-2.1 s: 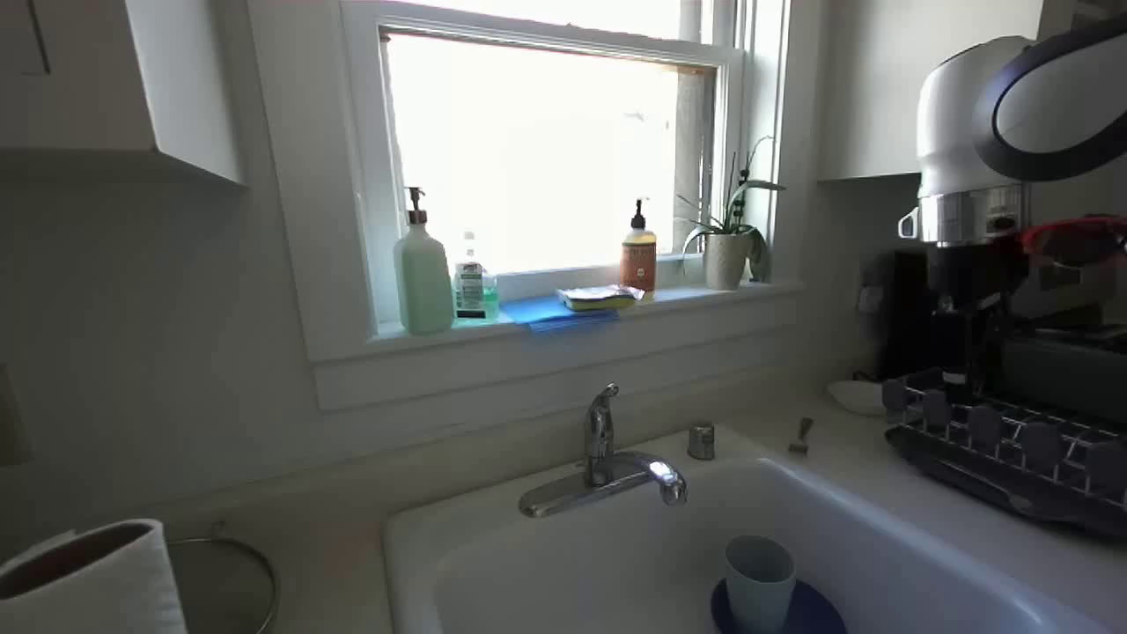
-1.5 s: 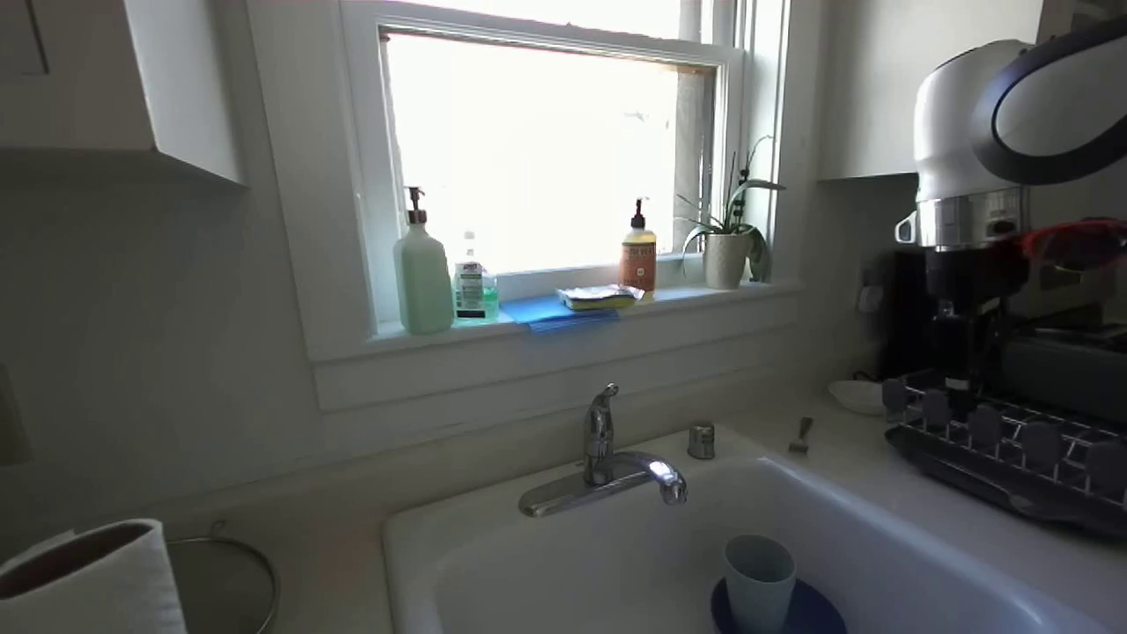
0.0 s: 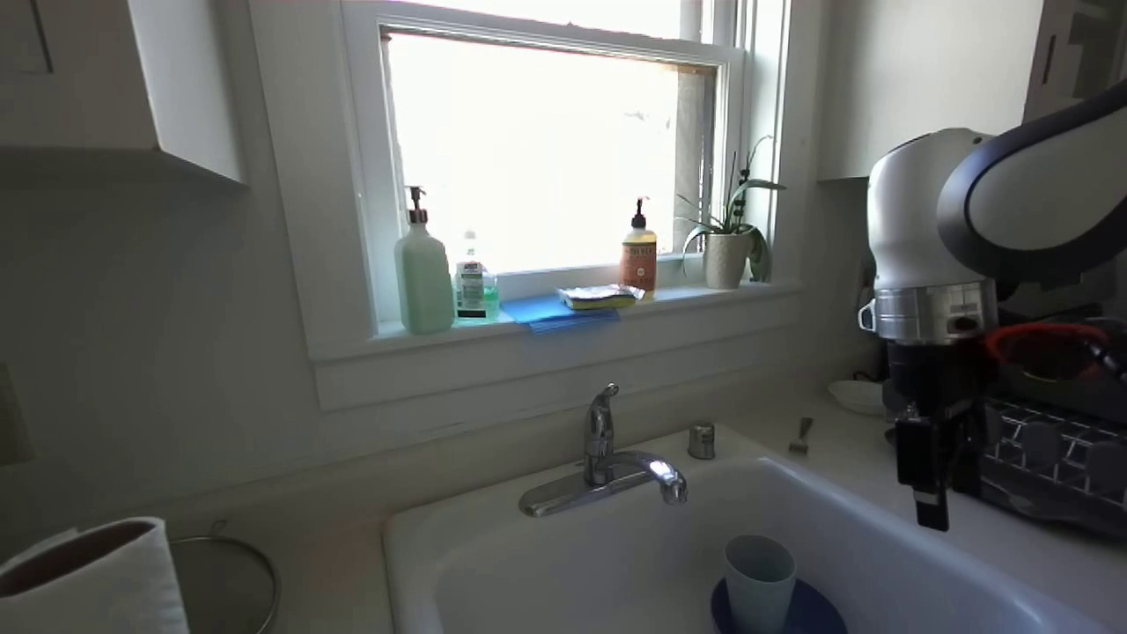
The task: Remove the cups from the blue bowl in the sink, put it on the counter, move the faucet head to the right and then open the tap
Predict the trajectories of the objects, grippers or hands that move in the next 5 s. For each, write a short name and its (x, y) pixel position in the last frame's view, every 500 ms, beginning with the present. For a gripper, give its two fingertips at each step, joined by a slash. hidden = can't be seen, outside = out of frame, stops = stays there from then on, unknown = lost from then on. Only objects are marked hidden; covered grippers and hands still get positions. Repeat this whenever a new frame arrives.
light blue stacked cups: (759, 581) (759, 581) (759, 581) (759, 581) (759, 581) (759, 581) (763, 581) (766, 578) (770, 525) (824, 444) (906, 454)
gripper: (965, 493)/(934, 525) (907, 482)/(853, 495) (851, 476)/(797, 483) (843, 488)/(793, 498) (807, 507)/(759, 517) (803, 542)/(763, 551) (797, 560)/(782, 562) (795, 562)/(792, 562) (801, 498)/(799, 498) (855, 416)/(852, 416) (943, 420)/(940, 420)

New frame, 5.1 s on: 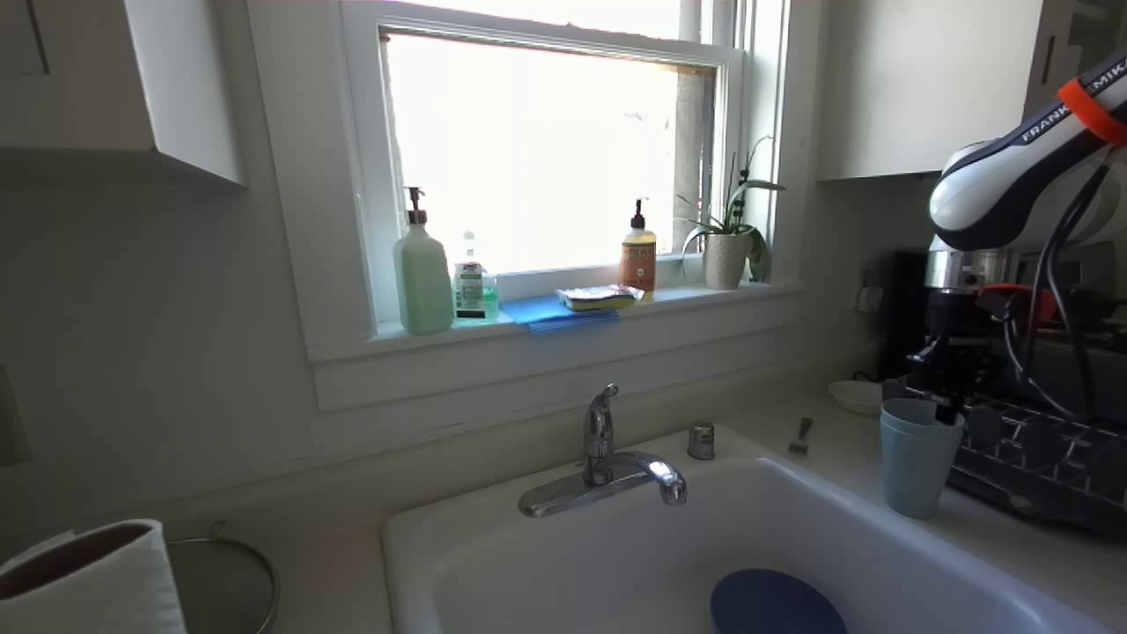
gripper: (951, 423)/(947, 423) (942, 407)/(910, 410) (876, 365)/(830, 372) (829, 370)/(784, 375) (783, 374)/(739, 366) (674, 373)/(638, 347) (650, 405)/(618, 376) (649, 403)/(617, 373) (649, 404)/(617, 374) (660, 409)/(623, 395) (676, 431)/(631, 433)

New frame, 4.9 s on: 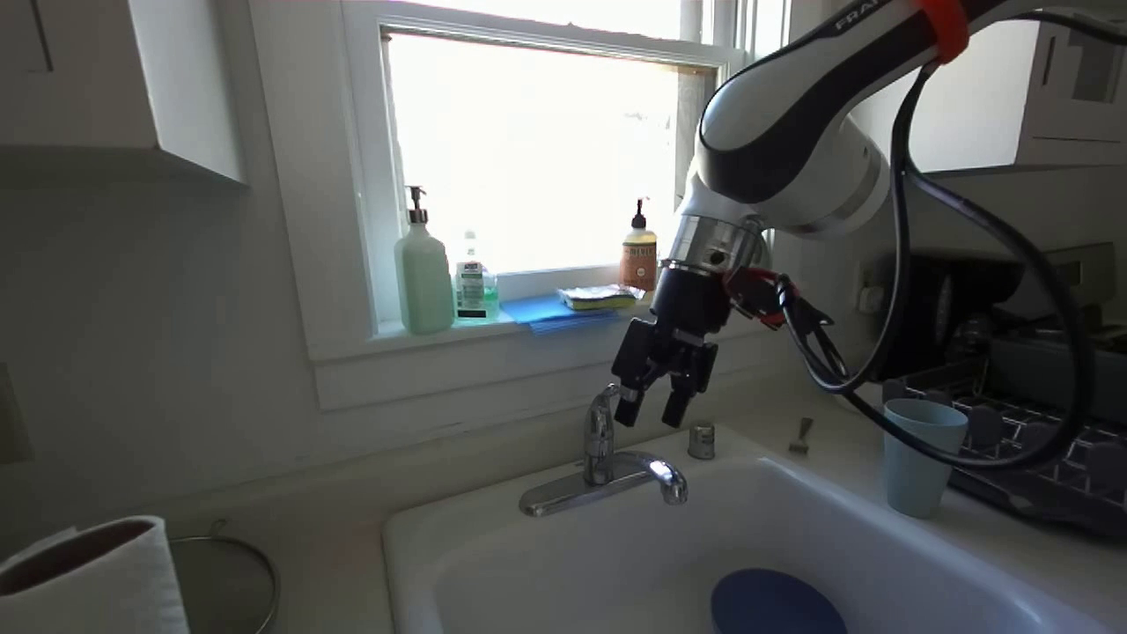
chrome faucet spout: (650, 472) (650, 472) (650, 472) (651, 472) (655, 470) (672, 462) (684, 453) (692, 445) stops
gripper: (670, 426)/(627, 425) (704, 448)/(656, 460) (695, 455)/(646, 468) (703, 477)/(656, 494) (717, 475)/(677, 498) (746, 467)/(711, 493) (765, 457)/(734, 485) (782, 441)/(755, 470) (787, 432)/(762, 463) (789, 431)/(764, 461) (787, 418)/(762, 447)

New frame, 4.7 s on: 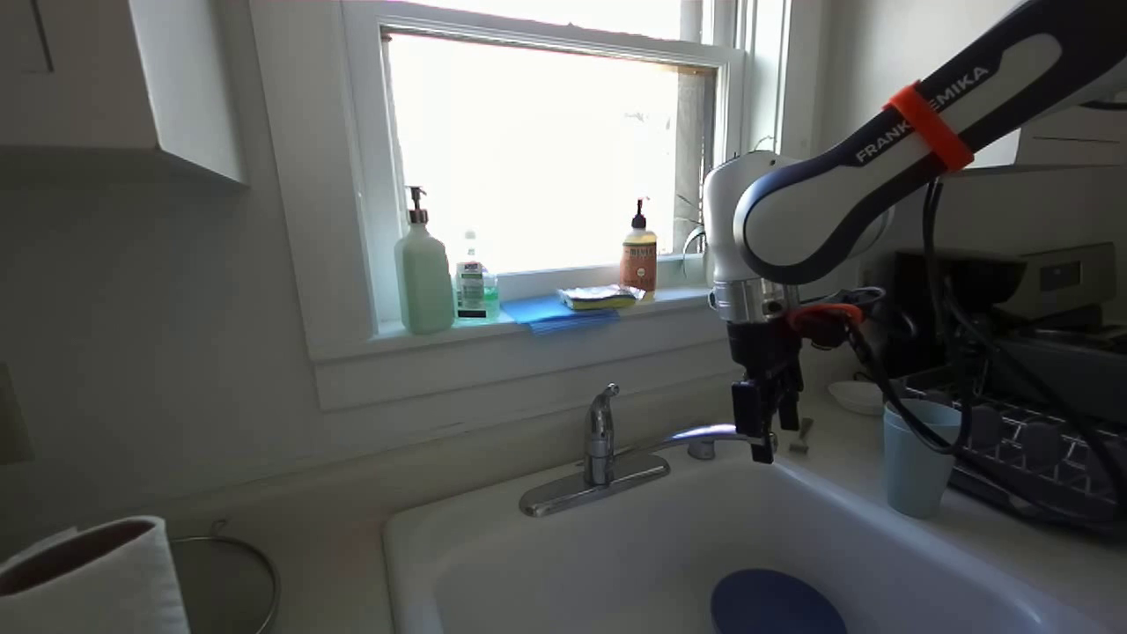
gripper: (790, 430)/(765, 460) (780, 386)/(755, 415) (726, 338)/(693, 360) (679, 348)/(636, 367) (649, 371)/(600, 386) (629, 389)/(593, 401) (621, 396)/(607, 401) (622, 395)/(608, 400) (622, 389)/(609, 395) stops

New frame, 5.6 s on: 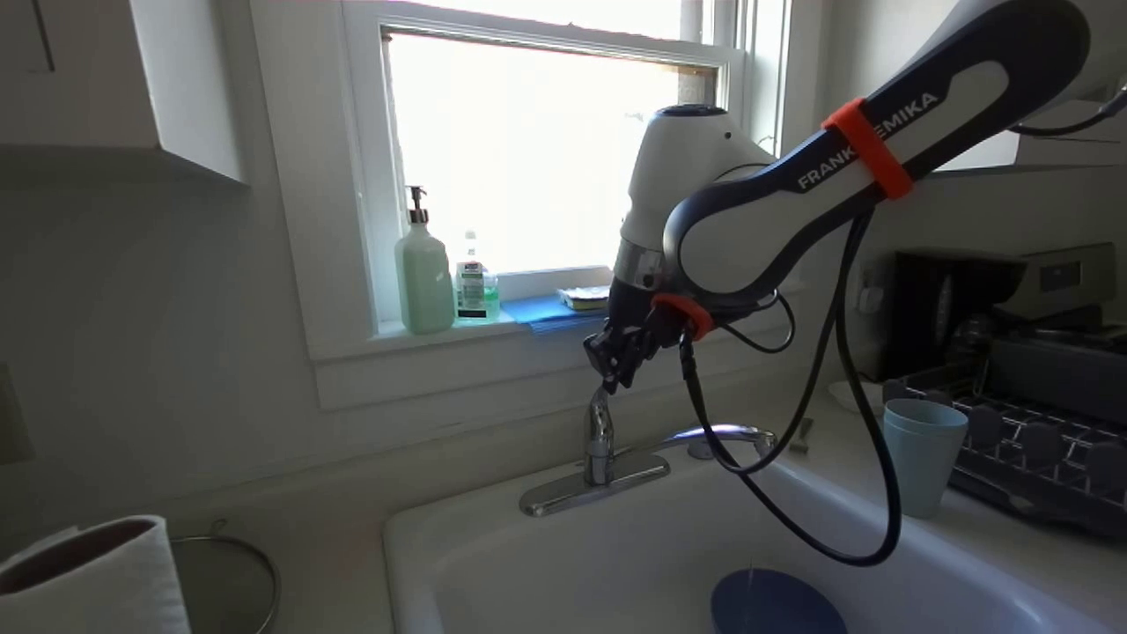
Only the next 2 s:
gripper: (623, 384)/(609, 389) (624, 383)/(609, 389) (632, 359)/(594, 375) (676, 375)/(632, 399) (760, 386)/(726, 414)

